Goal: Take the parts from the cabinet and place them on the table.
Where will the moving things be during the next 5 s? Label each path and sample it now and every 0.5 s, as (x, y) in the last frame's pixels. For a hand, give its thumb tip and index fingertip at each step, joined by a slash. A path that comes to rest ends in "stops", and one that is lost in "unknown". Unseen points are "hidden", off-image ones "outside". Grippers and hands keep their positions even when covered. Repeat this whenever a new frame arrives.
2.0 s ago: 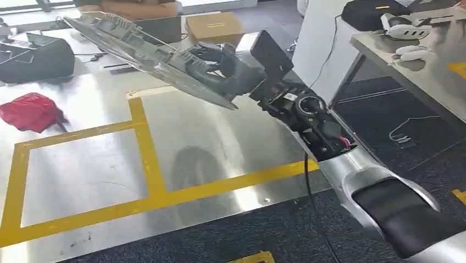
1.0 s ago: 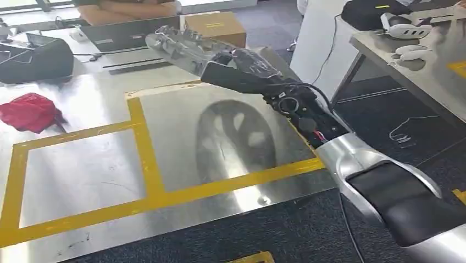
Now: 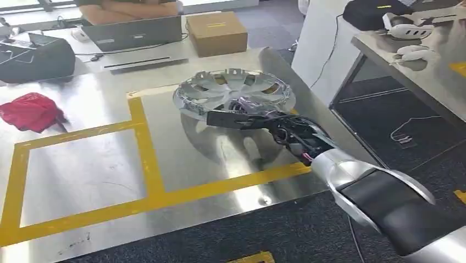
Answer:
silver wheel hubcap: (234, 96) (236, 107) (220, 122) (216, 150) (217, 161) (216, 161) (215, 161) (214, 161) (207, 155) (200, 149) (209, 140)
right robot hand: (232, 107)/(230, 103) (237, 125)/(238, 121) (206, 119)/(205, 110) (221, 112)/(193, 75) (268, 81)/(215, 49) (297, 68)/(228, 42) (306, 77)/(229, 59) (314, 86)/(229, 72) (311, 86)/(228, 73) stops

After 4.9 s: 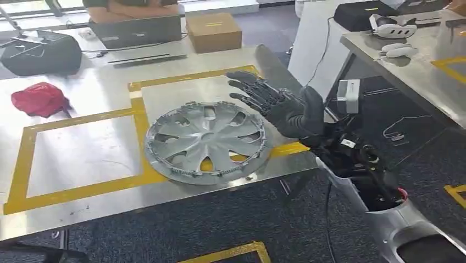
silver wheel hubcap: (208, 142) (213, 129) (213, 111) (221, 100) (216, 87) (221, 76) (209, 65) (209, 59) (210, 53) (210, 47) (211, 42)
right robot hand: (306, 87)/(226, 74) (325, 90)/(248, 76) (307, 90)/(232, 78) (330, 88)/(253, 75) (313, 85)/(235, 74) (325, 85)/(245, 71) (292, 84)/(220, 76) (287, 84)/(218, 76) (283, 84)/(216, 76) (282, 84)/(217, 77) (283, 85)/(219, 78)

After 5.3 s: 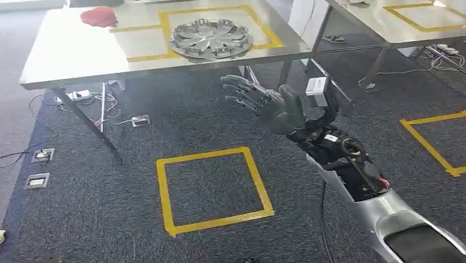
silver wheel hubcap: (211, 39) (197, 38) (175, 38) (128, 45) (80, 52) (27, 68) hidden hidden hidden hidden hidden
right robot hand: (283, 85)/(221, 78) (285, 86)/(222, 78) (282, 86)/(218, 80) (292, 89)/(228, 80) (301, 91)/(238, 81) (300, 91)/(239, 80) (303, 95)/(242, 82) (302, 97)/(244, 83) (299, 97)/(244, 84) (300, 101)/(245, 84) (286, 103)/(233, 86)

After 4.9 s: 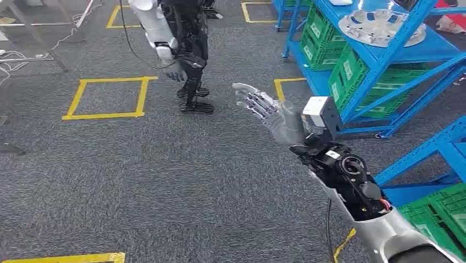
right robot hand: (286, 102)/(232, 86) (287, 103)/(235, 87) (289, 103)/(239, 88) (289, 104)/(240, 89) (284, 102)/(235, 87) (280, 101)/(232, 86) (279, 101)/(231, 86) (277, 100)/(230, 85) (279, 99)/(231, 85) (292, 98)/(243, 85) (290, 97)/(242, 86)

